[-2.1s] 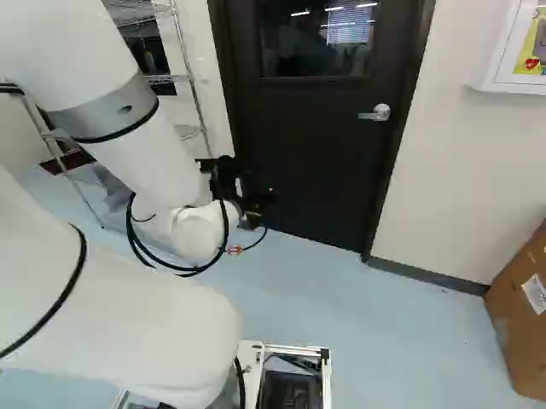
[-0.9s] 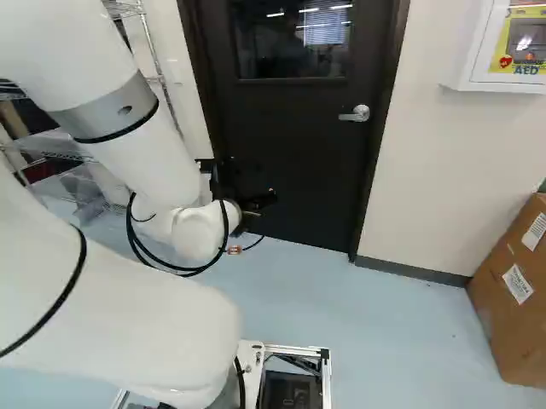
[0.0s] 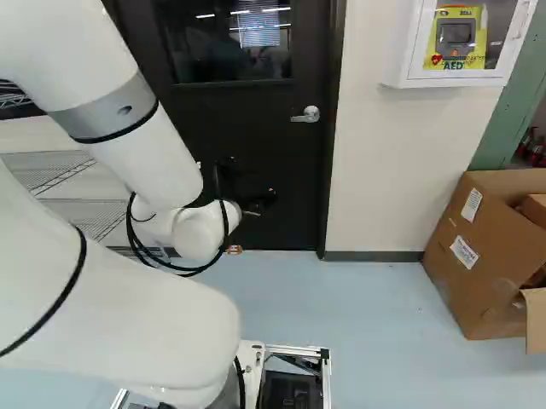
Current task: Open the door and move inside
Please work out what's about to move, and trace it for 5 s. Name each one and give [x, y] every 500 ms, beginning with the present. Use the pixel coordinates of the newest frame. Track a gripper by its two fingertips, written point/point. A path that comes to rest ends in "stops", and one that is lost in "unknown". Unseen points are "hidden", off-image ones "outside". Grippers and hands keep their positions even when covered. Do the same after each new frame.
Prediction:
dark door with window and lever handle: [237, 116] [243, 118] [247, 123] stops
black robot gripper: [267, 191]/[275, 193] [267, 191]/[275, 193] [267, 191]/[275, 193] [267, 191]/[275, 193] [267, 191]/[275, 193] [270, 187]/[277, 190] [276, 181]/[283, 184] [282, 170]/[290, 172] [289, 159]/[297, 161] [294, 146]/[302, 149] [297, 133]/[305, 135]

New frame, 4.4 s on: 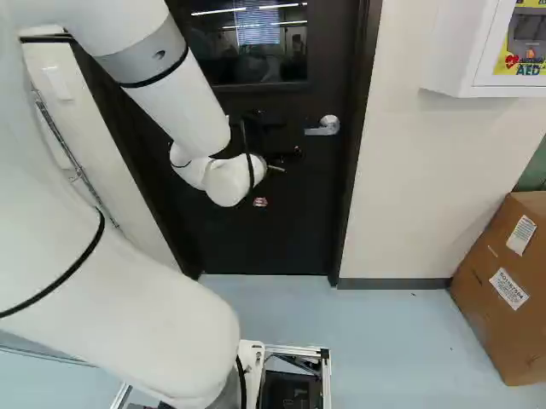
black robot gripper: [293, 149]/[301, 152] [297, 136]/[304, 138] [300, 122]/[307, 125] [302, 110]/[310, 112] [305, 106]/[313, 109] [305, 107]/[313, 110] [306, 116]/[314, 118] [307, 125]/[314, 128] [307, 133]/[315, 136] [309, 141]/[316, 144] [310, 151]/[317, 153]

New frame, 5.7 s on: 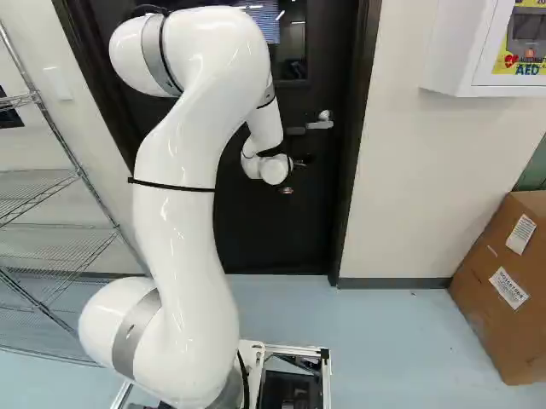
dark door with window and lever handle: [245, 123] [242, 121] [239, 119] [236, 117] [234, 115] stops
black robot gripper: [307, 155]/[314, 158] [302, 152]/[308, 154] [298, 147]/[304, 150] [294, 143]/[300, 146] [293, 141]/[299, 144] [295, 141]/[301, 143] [297, 141]/[303, 144] [301, 145]/[307, 147] [304, 148]/[310, 151] [306, 153]/[312, 155] [306, 157]/[313, 159]

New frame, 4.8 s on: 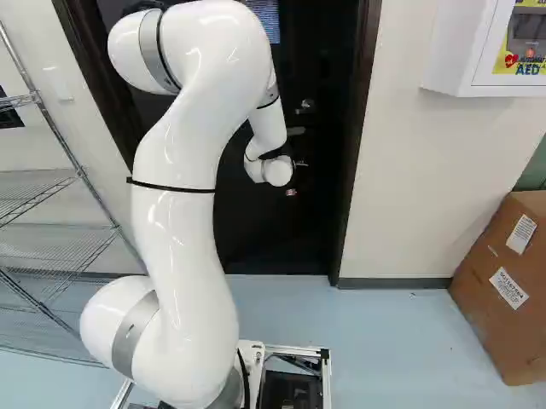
black robot gripper: [306, 155]/[312, 158] [306, 159]/[313, 162] [307, 164]/[314, 167] [308, 170]/[315, 173] [311, 179]/[317, 181] [317, 187]/[325, 190] [321, 196]/[328, 199] stops

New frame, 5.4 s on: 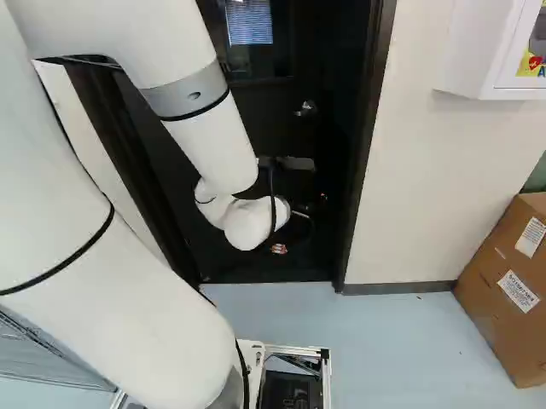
dark door with window and lever handle: [225, 119] [211, 127] [197, 134] [183, 141] [163, 155] [152, 164] [146, 170] [145, 175] [146, 178] stops
black robot gripper: [321, 197]/[328, 199] [321, 197]/[328, 199] [321, 197]/[328, 199] [321, 197]/[328, 199] [321, 197]/[328, 199] [321, 197]/[328, 199] [321, 197]/[328, 199] [321, 197]/[328, 199] [320, 196]/[327, 199] [316, 194]/[324, 197] [309, 191]/[317, 194]

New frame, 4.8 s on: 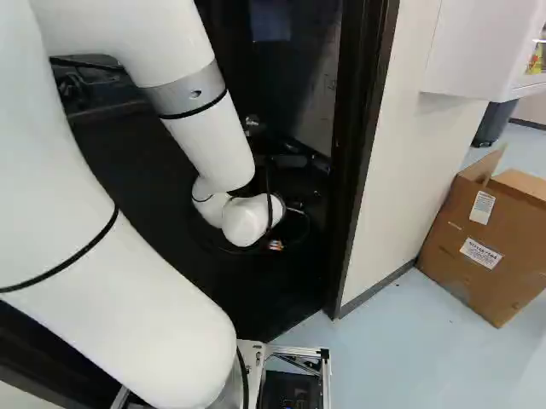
dark door with window and lever handle: [147, 179] [147, 179] [147, 179] [147, 179] [147, 179] [146, 179] [143, 178] [140, 177] [133, 176] [126, 177] [120, 177]
black robot gripper: [313, 193]/[321, 195] [303, 189]/[310, 192] [292, 186]/[300, 189] [281, 183]/[289, 185] [269, 179]/[277, 181] [258, 175]/[266, 178] [249, 172]/[257, 175] [239, 169]/[247, 171] [228, 166]/[236, 168] [219, 163]/[226, 166] [210, 162]/[218, 164]

